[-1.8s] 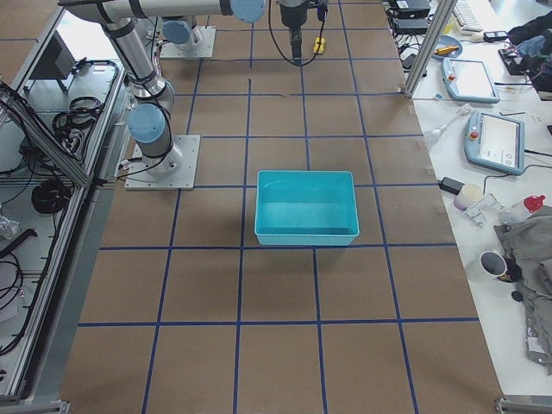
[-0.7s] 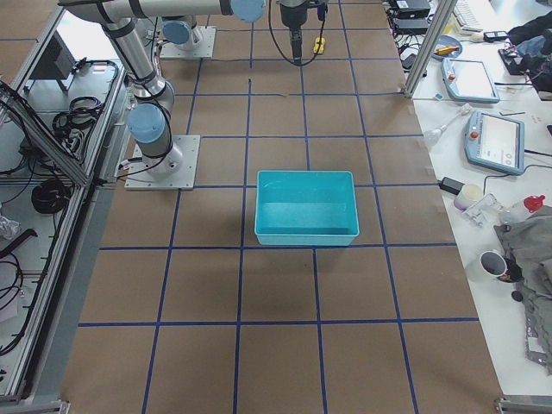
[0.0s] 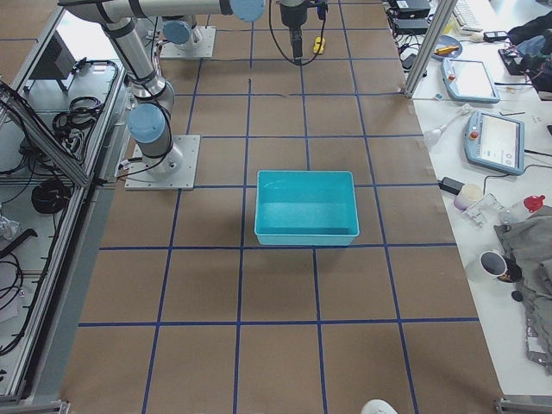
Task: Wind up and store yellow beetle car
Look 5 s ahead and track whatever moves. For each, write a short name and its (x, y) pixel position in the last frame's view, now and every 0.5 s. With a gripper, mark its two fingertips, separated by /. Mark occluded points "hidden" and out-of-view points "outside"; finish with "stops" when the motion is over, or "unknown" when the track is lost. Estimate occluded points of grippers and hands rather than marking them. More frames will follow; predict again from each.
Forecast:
robot's left gripper: outside outside outside outside outside outside outside/(295, 7) (313, 15)/(294, 17) (320, 23)/(303, 22) (324, 31)/(306, 30) (328, 36)/(312, 35)

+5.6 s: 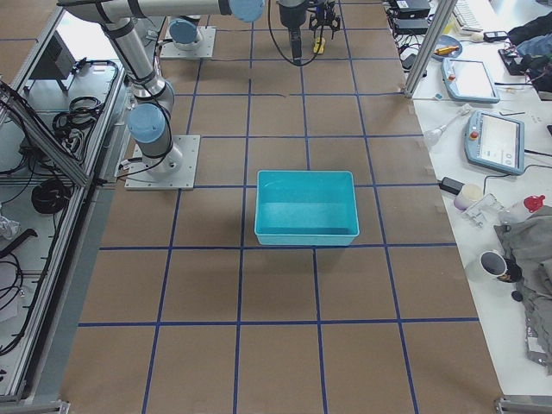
yellow beetle car: (319, 45) (319, 45) (319, 45) (319, 45) (317, 44) (317, 43) (317, 42) (317, 39) (317, 36) stops

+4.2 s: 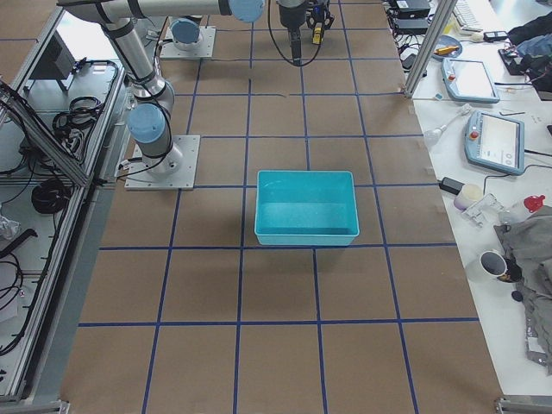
yellow beetle car: (317, 34) (317, 34) (317, 33) (317, 32) (317, 47) (317, 73) (317, 106) (317, 139) (317, 146) stops
robot's left gripper: (319, 39)/(311, 38) (319, 38)/(311, 37) (319, 36)/(311, 36) (319, 36)/(310, 35) (324, 32)/(308, 32) (324, 31)/(307, 30) (323, 29)/(306, 29) (319, 23)/(302, 24) (315, 15)/(299, 20) outside/(290, 6) outside/(286, 0)
robot's right gripper: (294, 48)/(297, 65) (294, 48)/(297, 65) (294, 48)/(297, 65) (294, 48)/(297, 65) (294, 48)/(297, 65) (294, 48)/(297, 65) (294, 48)/(297, 65) (294, 48)/(297, 65) (295, 49)/(298, 66) (297, 65)/(309, 81) (311, 101)/(331, 112)

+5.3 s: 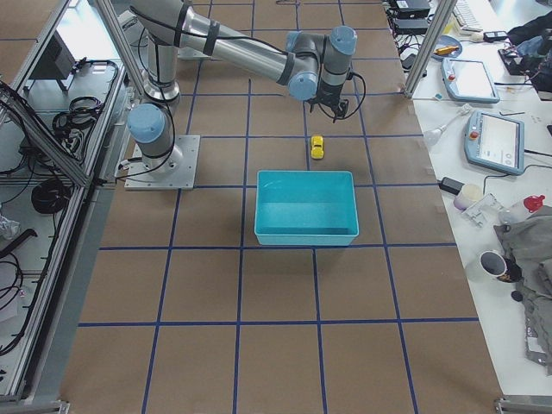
yellow beetle car: (317, 147) (317, 147) (317, 147) (318, 145) (321, 140) (323, 145) (323, 169) (317, 186) (310, 202) (304, 213) (304, 213)
robot's right gripper: (312, 115)/(333, 124) (309, 132)/(331, 136) (307, 137)/(327, 140) (309, 139)/(324, 141) (314, 140)/(323, 141) (320, 125)/(330, 126) (321, 154)/(332, 156) (310, 193)/(321, 194) (303, 204)/(313, 205) (298, 196)/(318, 199) (300, 151)/(329, 156)

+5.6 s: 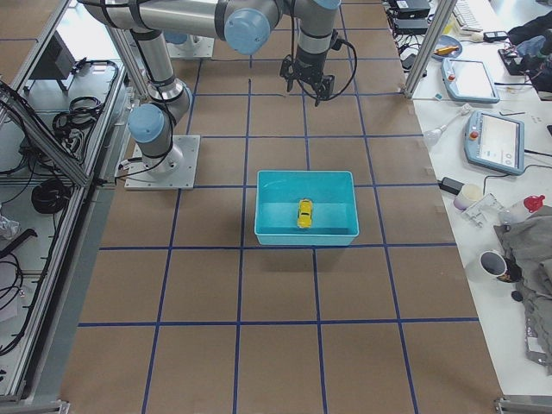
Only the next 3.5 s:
robot's right gripper: (291, 89)/(317, 102) (288, 56)/(307, 72) (286, 41)/(295, 57) (293, 38)/(299, 54) stops

